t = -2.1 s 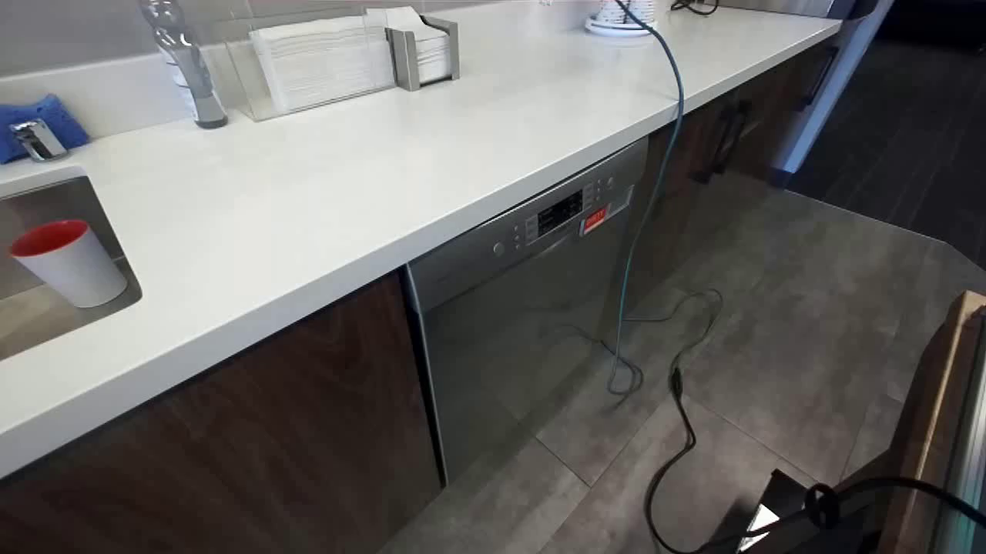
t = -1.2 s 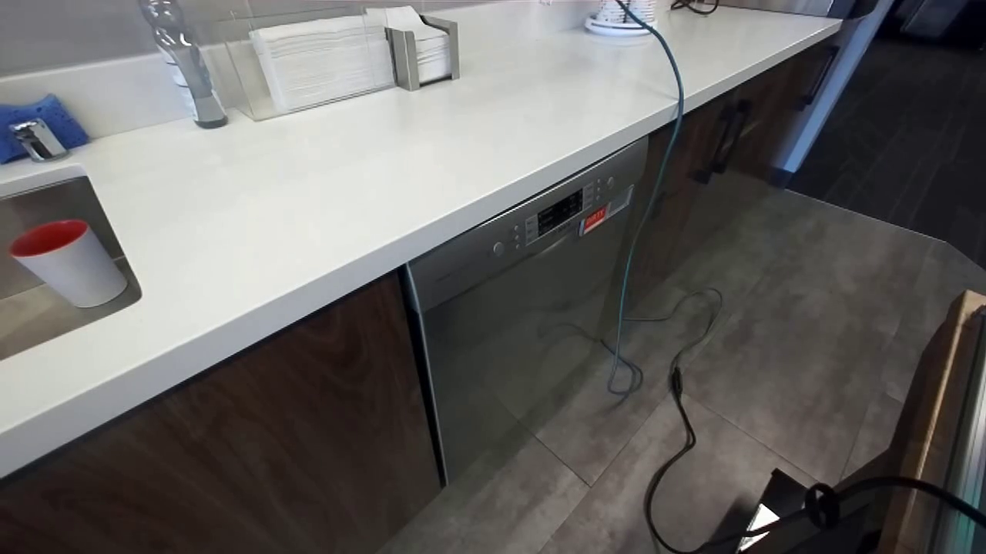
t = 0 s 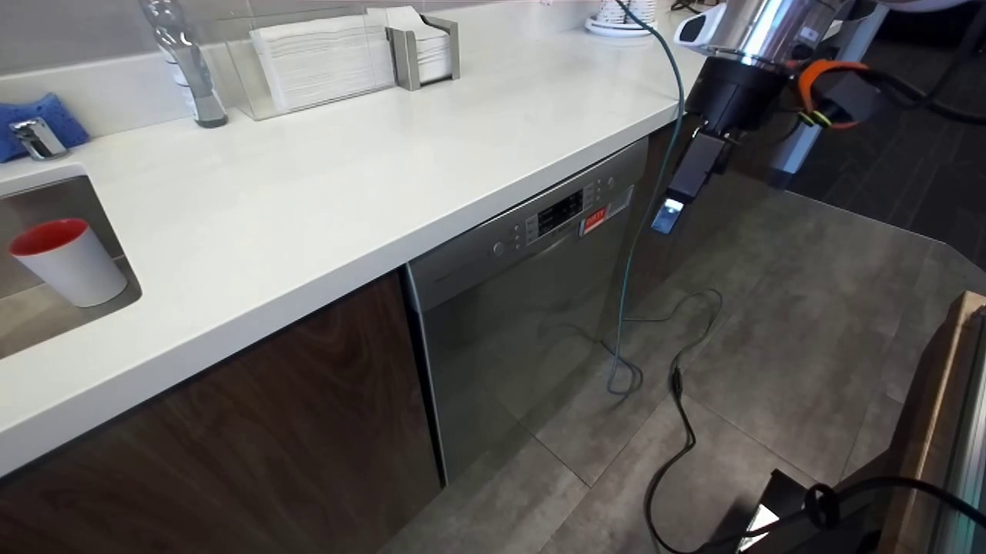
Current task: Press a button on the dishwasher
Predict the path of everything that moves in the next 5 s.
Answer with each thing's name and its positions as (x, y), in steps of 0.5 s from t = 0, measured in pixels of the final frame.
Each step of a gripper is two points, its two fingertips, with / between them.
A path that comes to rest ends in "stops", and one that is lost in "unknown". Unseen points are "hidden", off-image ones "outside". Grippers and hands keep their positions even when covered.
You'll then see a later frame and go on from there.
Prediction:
gripper: (666, 214)/(659, 230) (657, 205)/(653, 220) (654, 203)/(649, 220) (648, 205)/(634, 225) (622, 209)/(602, 226) (587, 217)/(565, 235) (565, 228)/(552, 238) (544, 230)/(543, 231) stops

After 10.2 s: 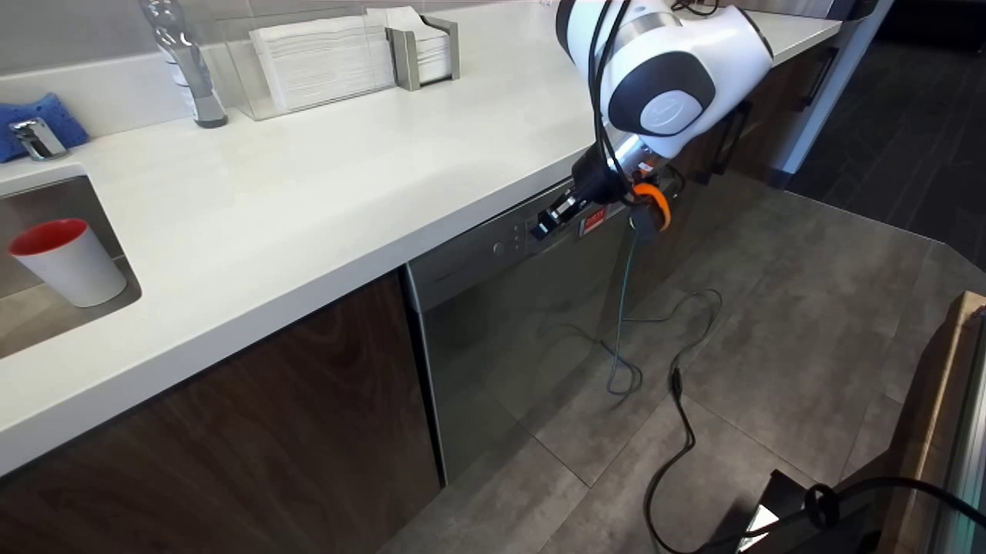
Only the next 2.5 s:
gripper: (537, 235)/(537, 235) (540, 226)/(540, 226) (569, 227)/(560, 235) (613, 246)/(589, 270) (649, 271)/(624, 304) (664, 289)/(643, 328)

